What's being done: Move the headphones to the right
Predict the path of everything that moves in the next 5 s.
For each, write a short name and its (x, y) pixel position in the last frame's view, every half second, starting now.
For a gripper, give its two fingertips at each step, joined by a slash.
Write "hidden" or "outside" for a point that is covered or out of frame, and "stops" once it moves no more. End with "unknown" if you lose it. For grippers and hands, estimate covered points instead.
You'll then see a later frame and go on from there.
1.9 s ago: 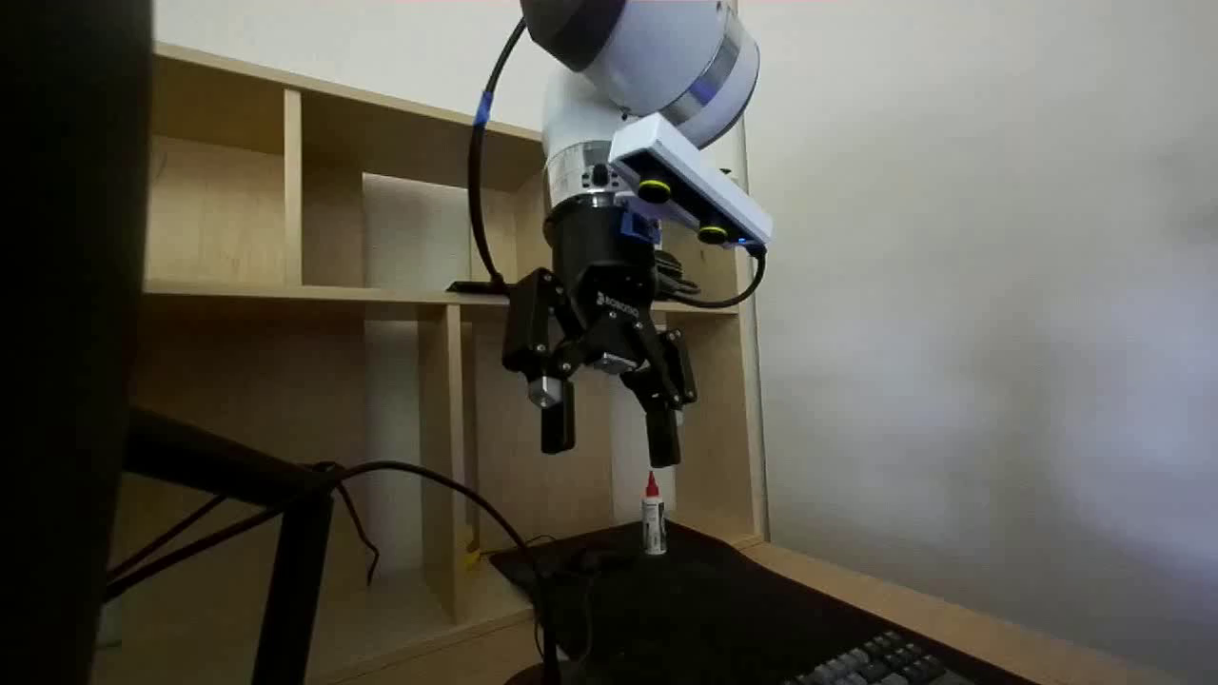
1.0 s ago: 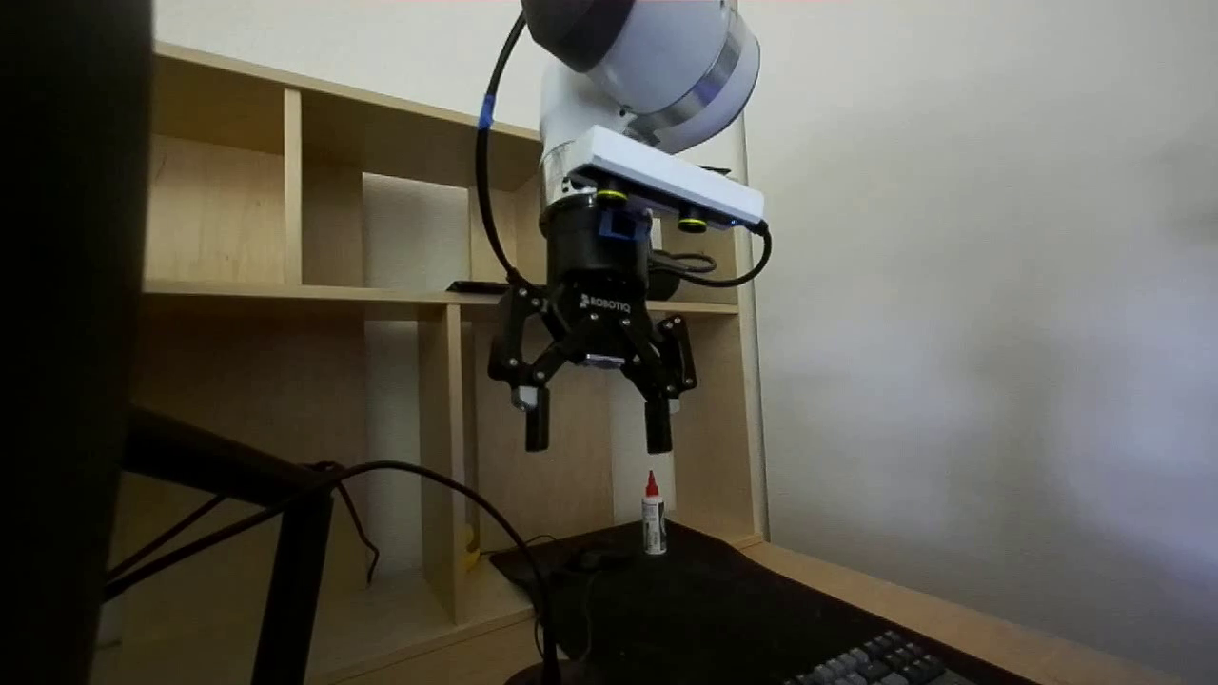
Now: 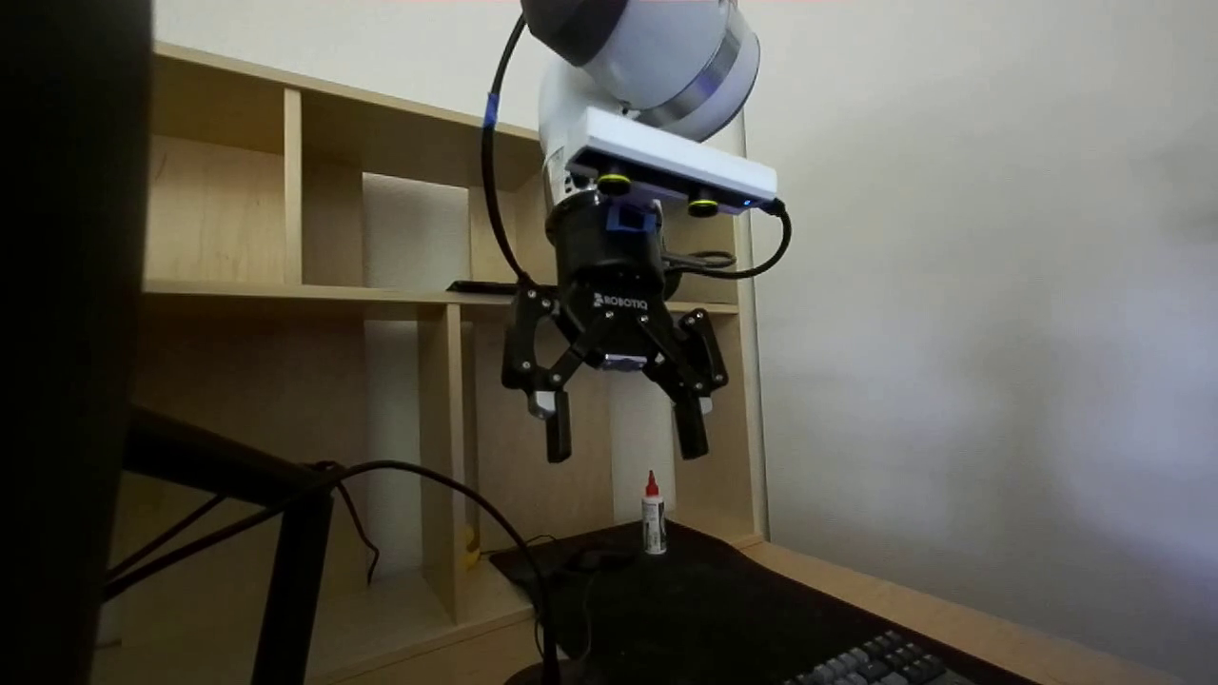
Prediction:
gripper: (688, 458)/(567, 460) (659, 436)/(574, 450) (649, 432)/(567, 446) (649, 432)/(567, 446) (678, 593)/(599, 641) (665, 576)/(585, 620) outside outside outside (550, 624)/(445, 610) (576, 676)/(469, 679)

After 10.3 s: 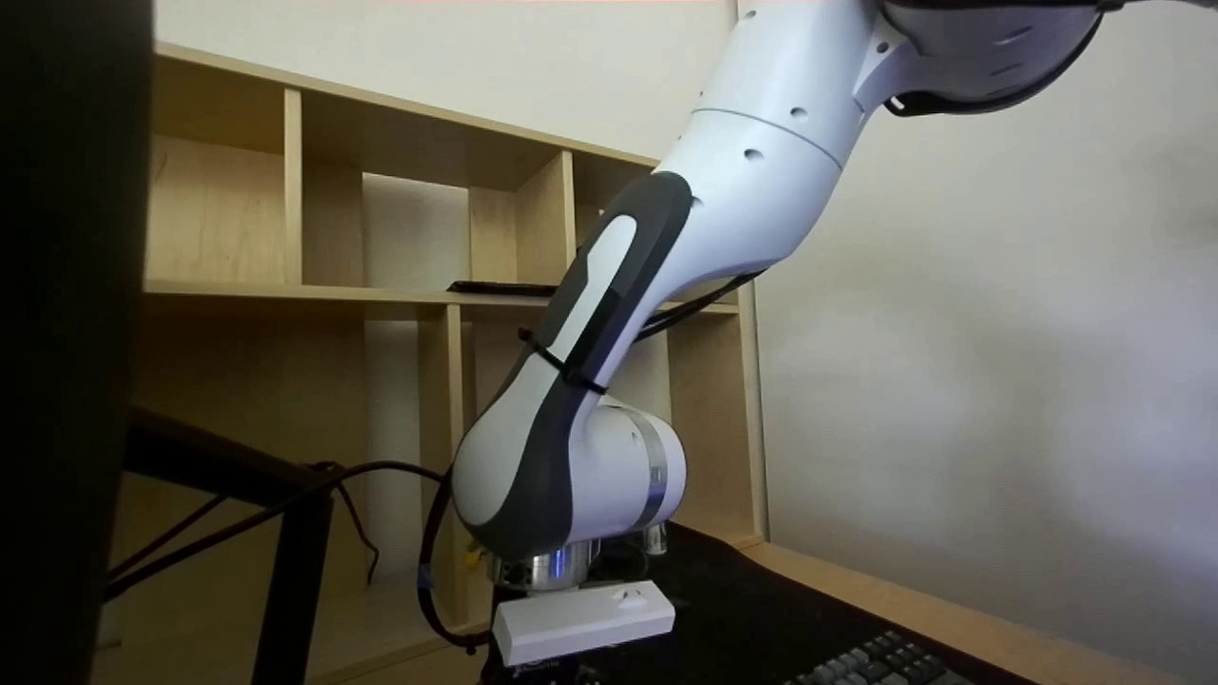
black and silver headphones: hidden hidden hidden hidden hidden hidden hidden (521, 601) (651, 543) (684, 519) (714, 522)
gripper: outside outside outside outside outside outside (621, 643)/(601, 638) (660, 628)/(641, 622) (787, 605)/(769, 595) (795, 573)/(779, 562) (824, 549)/(811, 539)

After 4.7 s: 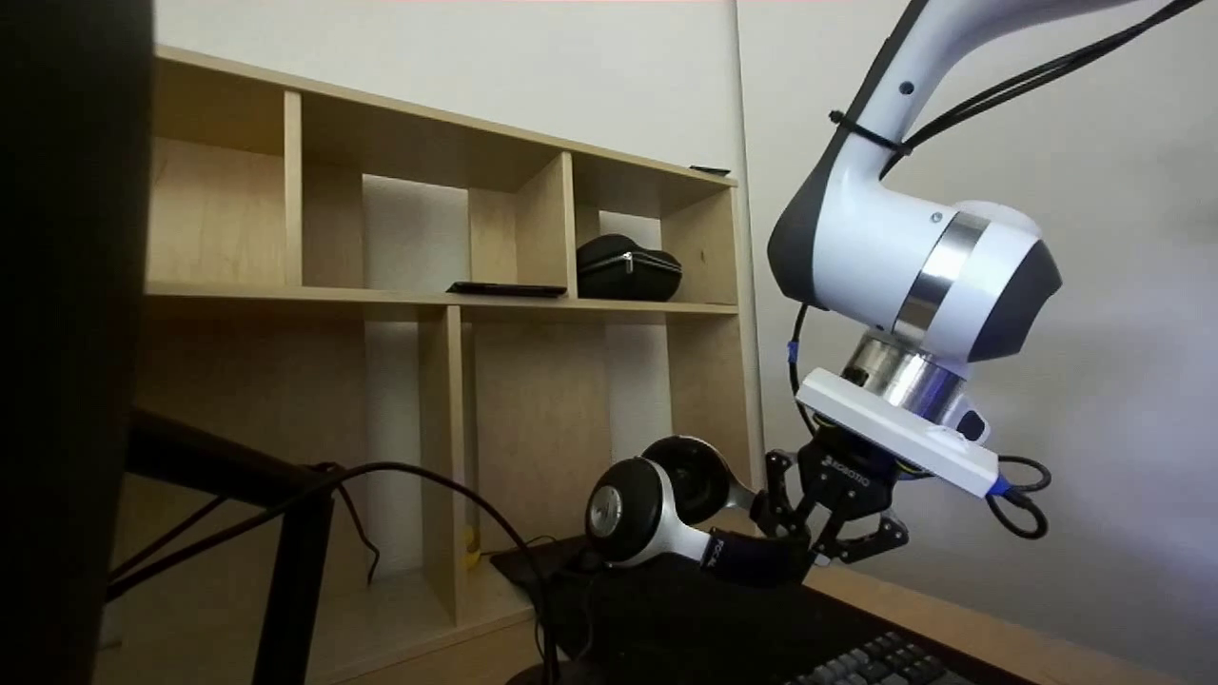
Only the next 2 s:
black and silver headphones: (689, 516) (726, 526) (763, 536) (780, 553) (775, 558)
gripper: (800, 577)/(784, 566) (826, 543)/(815, 534) (832, 579)/(821, 569) (826, 613)/(819, 604) (805, 608)/(800, 600)

